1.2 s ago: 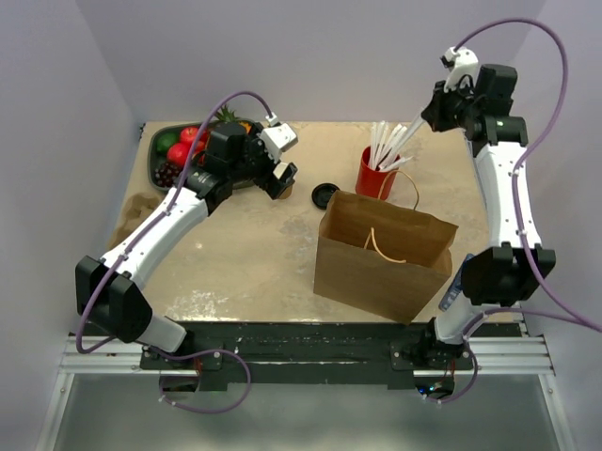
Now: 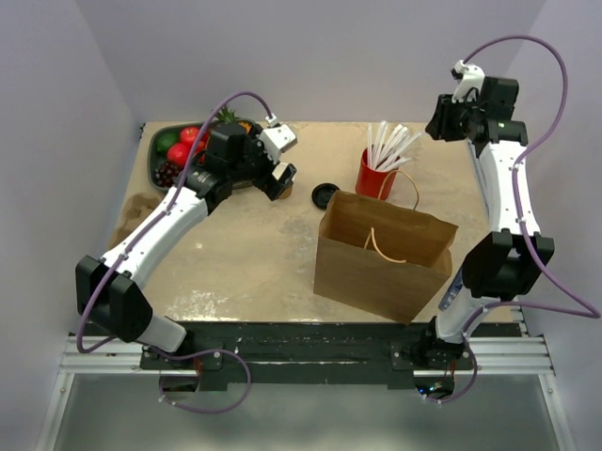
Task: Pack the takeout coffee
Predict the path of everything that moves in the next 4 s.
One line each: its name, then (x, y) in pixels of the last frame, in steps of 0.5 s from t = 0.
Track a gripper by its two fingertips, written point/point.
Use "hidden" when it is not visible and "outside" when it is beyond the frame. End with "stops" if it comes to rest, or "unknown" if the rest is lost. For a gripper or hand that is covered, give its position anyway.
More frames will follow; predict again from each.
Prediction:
white wrapped straw: (395, 155) (391, 158) (395, 153) (400, 139) (392, 157) (397, 202) (414, 230) (416, 266) (416, 266)
robot's left gripper: (270, 156)/(292, 182) (270, 156)/(292, 182) (270, 156)/(291, 183) (270, 155)/(291, 182) (272, 156)/(293, 183) (272, 154)/(293, 181) (270, 154)/(292, 181) (247, 127)/(278, 147) (157, 71)/(199, 77)
robot's right gripper: (427, 129)/(437, 128) (418, 135)/(427, 134) (416, 135)/(417, 135) (439, 107)/(440, 107) (430, 132)/(431, 131) (430, 183)/(430, 182) (427, 199)/(452, 176) (456, 127)/(503, 122) (489, 97)/(537, 105)

